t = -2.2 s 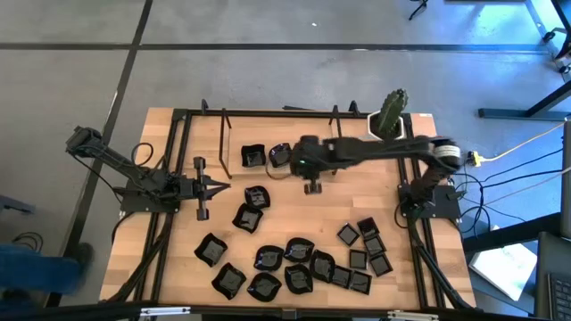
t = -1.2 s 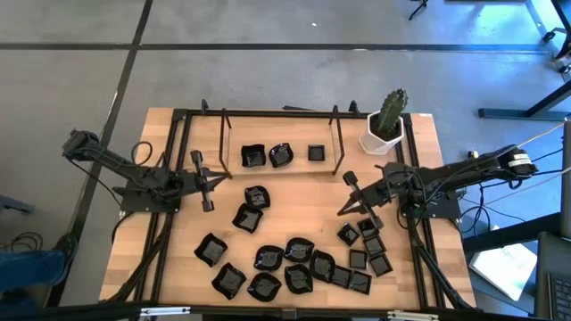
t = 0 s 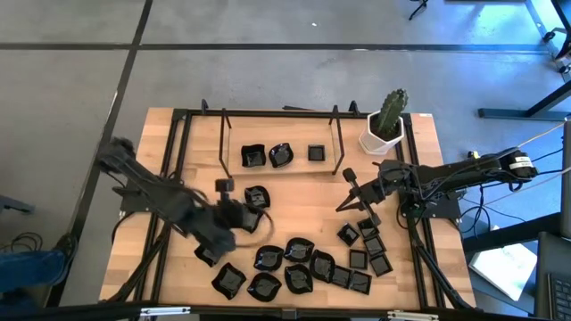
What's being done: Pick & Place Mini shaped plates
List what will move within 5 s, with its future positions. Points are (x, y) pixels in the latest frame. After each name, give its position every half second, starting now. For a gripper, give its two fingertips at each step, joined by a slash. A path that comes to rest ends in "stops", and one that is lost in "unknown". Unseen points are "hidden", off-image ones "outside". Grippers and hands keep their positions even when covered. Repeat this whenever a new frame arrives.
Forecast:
robot's left gripper: (246, 210)/(246, 211) (253, 222)/(249, 230) (254, 232)/(250, 242) (252, 229)/(248, 238) (248, 229)/(245, 239) (246, 227)/(243, 237) (246, 227)/(243, 237) (246, 227)/(243, 236) (246, 225)/(243, 234) (244, 226)/(241, 235) (242, 230)/(242, 231)

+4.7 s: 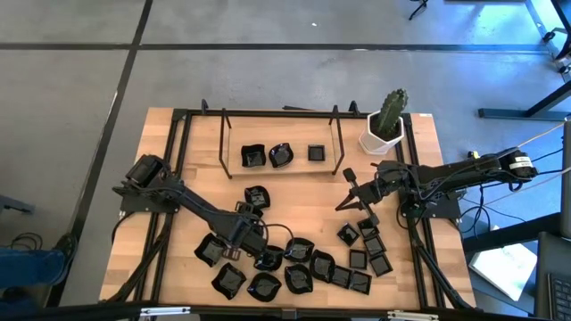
black wavy square plate: (249, 217) (253, 219) (260, 209) (258, 188) (256, 167) (254, 152) stops
robot's left gripper: (243, 227)/(241, 233) (243, 233)/(243, 233) (251, 219)/(251, 219) (258, 191)/(258, 192) (256, 163)/(256, 163) (256, 164)/(256, 164) (254, 164)/(254, 164) (253, 164)/(254, 166) (250, 157)/(251, 168) (239, 150)/(243, 160) (225, 167)/(225, 167)

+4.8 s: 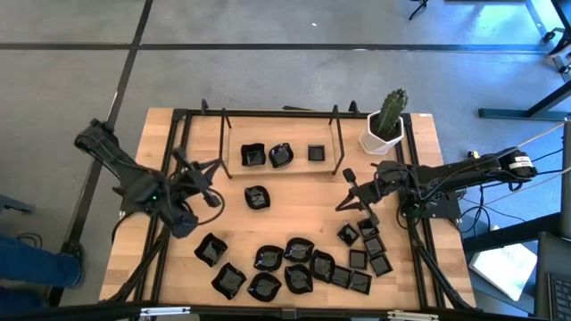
robot's left gripper: (222, 158)/(222, 159) (251, 213)/(251, 213) (241, 191)/(241, 191) (233, 187)/(233, 188) stops
robot's right gripper: (336, 210)/(335, 209) (335, 210)/(335, 209) (336, 210)/(335, 209) (334, 208)/(334, 207) (328, 205)/(328, 204) (322, 205)/(322, 205) (319, 213)/(319, 212) (307, 230)/(307, 229) (300, 243)/(298, 238) stops

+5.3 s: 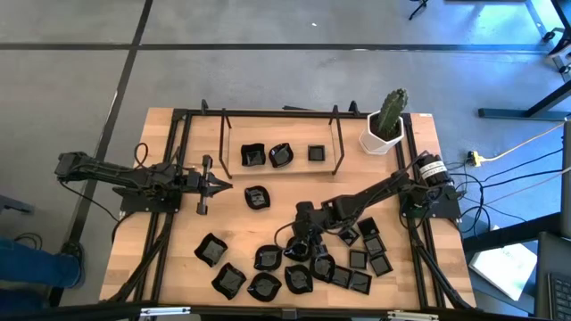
black leaf-shaped plate: (298, 249) (299, 242) (292, 211) (284, 167) (281, 156) (281, 154) stops
robot's right gripper: (299, 242)/(297, 235) (297, 235)/(297, 234) (286, 203)/(286, 203) (277, 153)/(277, 153) (279, 141)/(279, 141) (279, 141)/(278, 139) (281, 139)/(280, 134) (281, 138)/(281, 135) (282, 135)/(282, 135) (284, 139)/(284, 139) (284, 138)/(284, 134)

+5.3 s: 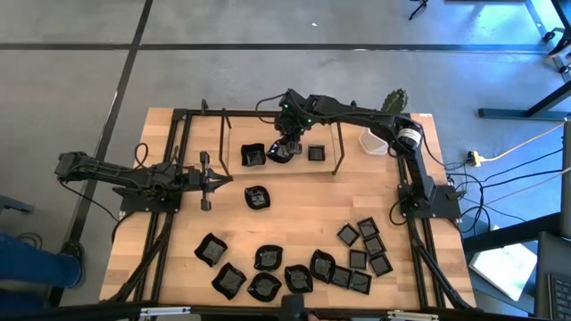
robot's right gripper: (282, 139)/(282, 134) (282, 142)/(282, 137) (279, 147)/(279, 144) (286, 169)/(284, 164) (284, 170)/(281, 161) (283, 168)/(281, 159) (285, 166)/(284, 158) (287, 162)/(287, 160) (292, 165)/(292, 163) (289, 170)/(288, 162) (288, 171)/(287, 162)

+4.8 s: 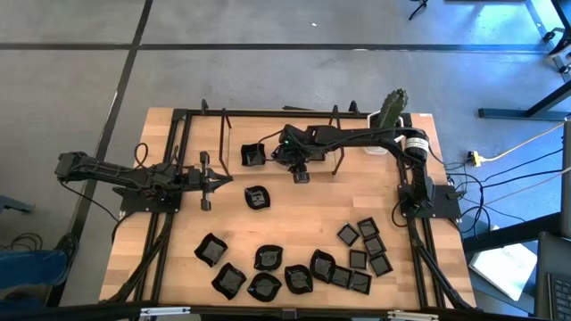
small black square plate: (348, 235) (348, 235) (348, 235) (348, 235) (348, 235) (348, 235) (348, 235) (348, 235) (344, 227) (339, 218) (336, 216)
robot's right gripper: (289, 170)/(287, 161) (286, 166)/(285, 157) (294, 162)/(293, 153) (348, 189)/(347, 188) (356, 210)/(355, 209) (350, 210)/(349, 210) (347, 226)/(346, 226) (349, 238)/(349, 238) (344, 232)/(344, 231) (334, 216)/(334, 215) (336, 228)/(333, 224)

